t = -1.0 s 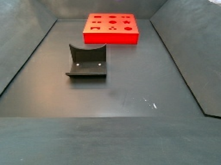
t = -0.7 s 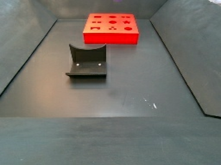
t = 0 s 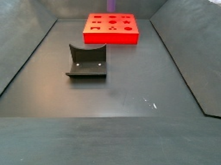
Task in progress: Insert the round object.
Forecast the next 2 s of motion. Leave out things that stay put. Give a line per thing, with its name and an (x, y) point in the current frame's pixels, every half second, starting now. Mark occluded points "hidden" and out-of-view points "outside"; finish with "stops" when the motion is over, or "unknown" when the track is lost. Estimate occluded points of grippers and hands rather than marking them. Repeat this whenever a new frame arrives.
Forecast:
purple cylinder peg: (111, 6) (108, 9) (111, 10) (112, 11) (112, 12)

